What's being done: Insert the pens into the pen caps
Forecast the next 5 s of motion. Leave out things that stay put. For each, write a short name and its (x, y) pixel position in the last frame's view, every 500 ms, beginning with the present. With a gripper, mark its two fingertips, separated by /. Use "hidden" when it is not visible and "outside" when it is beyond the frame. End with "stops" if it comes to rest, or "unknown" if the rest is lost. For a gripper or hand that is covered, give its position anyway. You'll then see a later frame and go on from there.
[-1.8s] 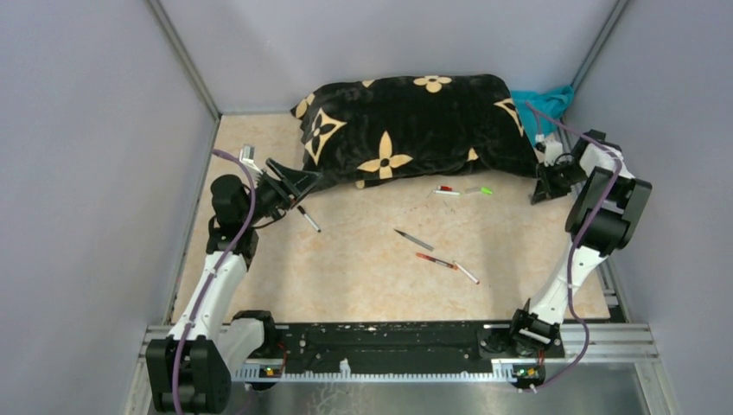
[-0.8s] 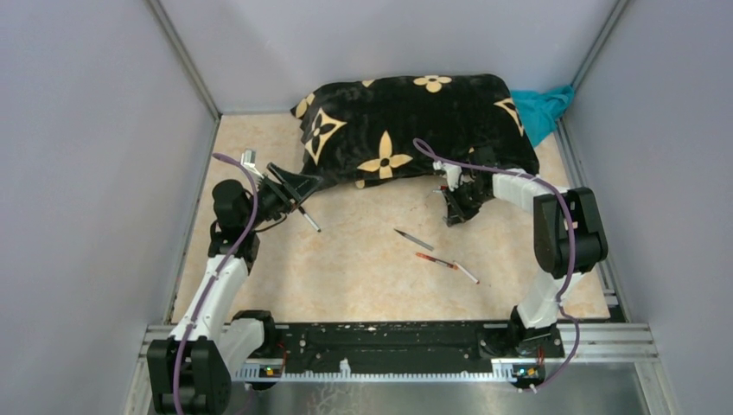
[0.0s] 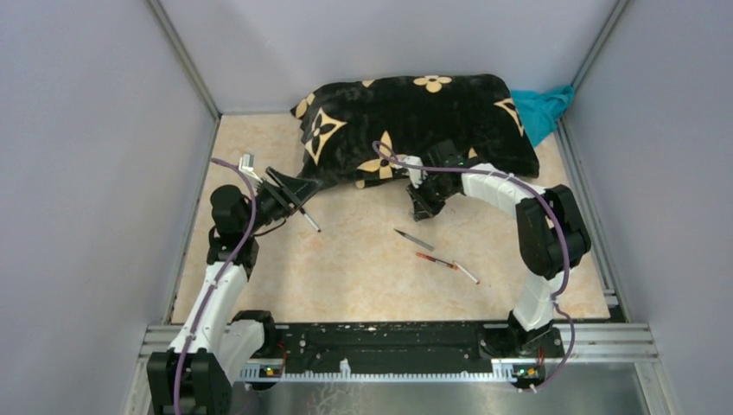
grey pen: (415, 240) (415, 240) (415, 240) (415, 240) (415, 238) (418, 233) (431, 214) (428, 204) (426, 201) stops
robot's left gripper: (315, 189)/(321, 181) (304, 202)/(313, 192) (304, 214)/(313, 203) (310, 223)/(318, 214) (314, 226)/(321, 216) (321, 226)/(327, 216) (352, 222)/(361, 212) (377, 190)/(383, 186) (414, 186)/(422, 184) (427, 189)/(427, 189) (426, 185)/(426, 185)
robot's right gripper: (415, 219)/(416, 218) (386, 243)/(386, 241) (386, 244)/(391, 236) (407, 233)/(411, 224) (415, 240)/(419, 235) (419, 236)/(419, 235) (433, 217)/(433, 216) (429, 207)/(429, 206) (426, 202)/(426, 202) (425, 202)/(425, 202) (420, 211)/(420, 207)

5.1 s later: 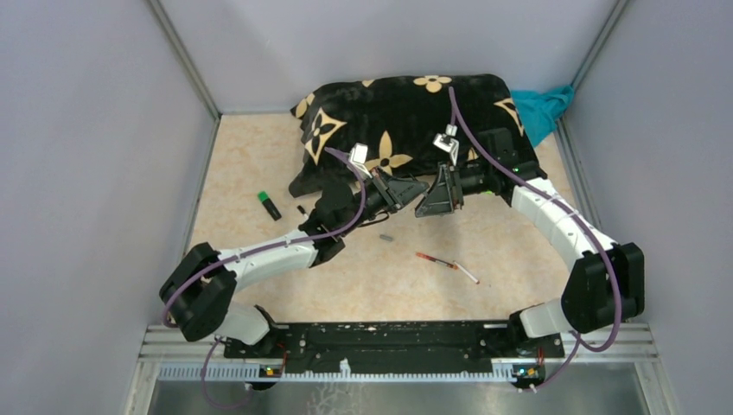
grey pen: (428, 196) (428, 195) (439, 198) (446, 202) (450, 202) (453, 201) (455, 200) (455, 200) (455, 200) (453, 203) (447, 204)
grey pen cap: (386, 237) (386, 237) (386, 237) (386, 237) (386, 237) (386, 237) (386, 238) (385, 240) (380, 239) (379, 216) (394, 173)
robot's left gripper: (427, 184)/(427, 184) (421, 183)/(425, 181) (376, 192)/(390, 186) (381, 229)/(392, 219) (386, 234)/(393, 227) (377, 237)/(386, 229) (379, 238)/(384, 233) (383, 241)/(385, 239) (375, 242)/(375, 242) (381, 214)/(381, 214) (397, 166)/(397, 166)
robot's right gripper: (415, 213)/(415, 210) (413, 212)/(413, 211) (429, 213)/(430, 212) (439, 221)/(439, 220) (442, 217)/(443, 216) (443, 216)/(444, 215) (444, 215)/(445, 215) (445, 215)/(445, 214) (446, 216)/(446, 215) (445, 213)/(445, 212) (424, 225)/(424, 223)

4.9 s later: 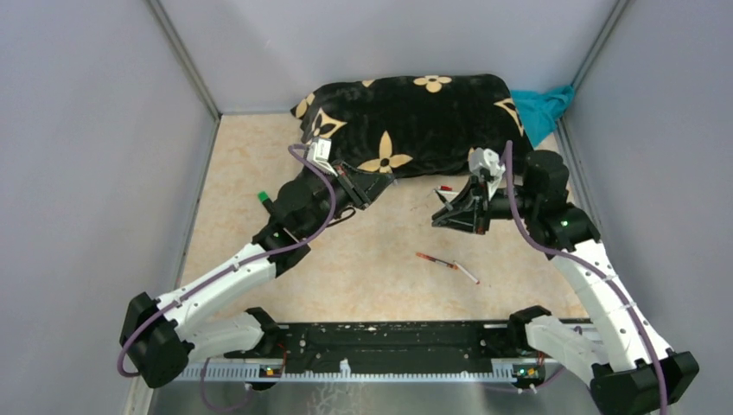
grey pen: (449, 206) (442, 199) (438, 195) (437, 195) (436, 195) (435, 195) (434, 194) (433, 192) (431, 189) (430, 183) (430, 180)
grey pen cap: (391, 178) (406, 160) (413, 159) (415, 159) (416, 161) (418, 162) (419, 164) (418, 167) (419, 166) (419, 160) (419, 158)
robot's left gripper: (393, 174)/(393, 174) (407, 153)/(407, 153) (415, 156)/(415, 156) (415, 157)/(415, 157) (417, 159)/(417, 159) (419, 160)/(419, 160) (422, 163)/(422, 163) (418, 166)/(418, 166) (422, 171)/(422, 171) (422, 162)/(422, 162) (422, 157)/(423, 158)
robot's right gripper: (432, 219)/(432, 218) (419, 214)/(419, 213) (416, 210)/(416, 208) (414, 211)/(414, 210) (414, 211)/(414, 210) (413, 211)/(413, 210) (412, 212)/(412, 211) (412, 211)/(412, 210) (412, 208)/(412, 207) (409, 196)/(410, 195) (409, 191)/(409, 190)

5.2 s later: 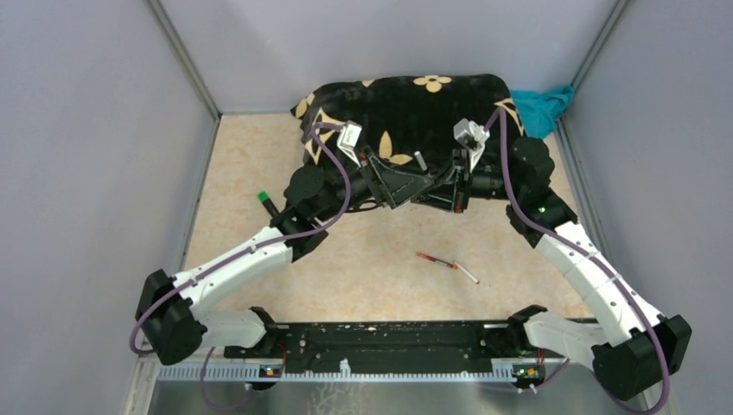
grey pen: (431, 182) (436, 198) (439, 204) (439, 203) (435, 201) (415, 206) (340, 223) (303, 235) (295, 230) stops
grey pen cap: (420, 160) (428, 181) (431, 189) (432, 186) (429, 184) (404, 183) (331, 206) hidden hidden (294, 212) (291, 214)
robot's left gripper: (423, 171)/(431, 178) (392, 182)/(404, 192) (405, 193)/(417, 199) (428, 195)/(438, 202) (446, 199)/(446, 199) (421, 197)/(421, 197) (339, 211)/(339, 211) (302, 227)/(302, 227) (289, 225)/(294, 222) (282, 221)/(292, 214) (289, 210)/(302, 202)
robot's right gripper: (411, 195)/(411, 194) (421, 218)/(421, 216) (423, 223)/(423, 222) (423, 221)/(423, 220) (423, 219)/(423, 218) (422, 232)/(426, 211) (433, 221)/(444, 203) (441, 222)/(454, 206) stops

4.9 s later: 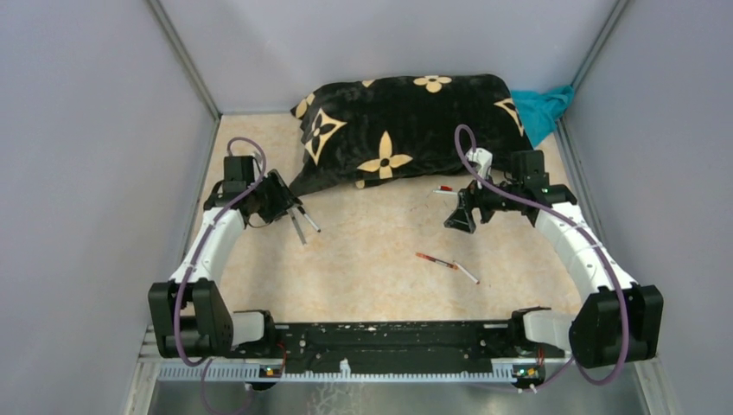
white pen with green tip: (447, 193) (447, 193) (447, 193) (447, 193) (447, 193) (447, 193) (447, 193) (447, 193) (447, 193) (447, 193) (443, 221)
robot's left gripper: (287, 211)/(300, 202) (301, 206)/(312, 199) stops
robot's right gripper: (445, 222)/(459, 205) (451, 203)/(457, 189) (449, 183)/(450, 176) (445, 189)/(445, 183) (443, 190)/(443, 184) (442, 188)/(442, 183) (442, 189)/(442, 184) (443, 189)/(443, 184) (443, 189)/(443, 182) stops

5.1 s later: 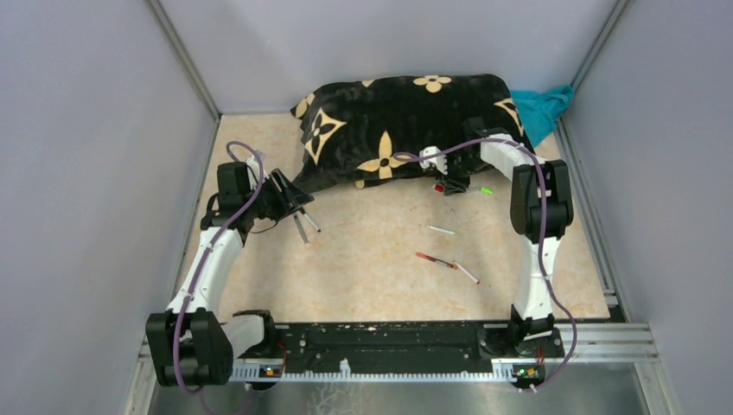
red pen cap: (440, 188) (440, 191) (434, 196) (424, 207) hidden hidden (399, 245) stops
white pen with green tip: (442, 230) (433, 257) (433, 257) (433, 257) (433, 257) (433, 257) (433, 257) hidden hidden hidden hidden
robot's right gripper: (444, 195)/(443, 188) (437, 196)/(437, 188) (435, 194)/(435, 192) (408, 221)/(408, 219) (391, 251)/(393, 249) (389, 254)/(398, 244) (425, 259)/(428, 252) (430, 266)/(432, 261) stops

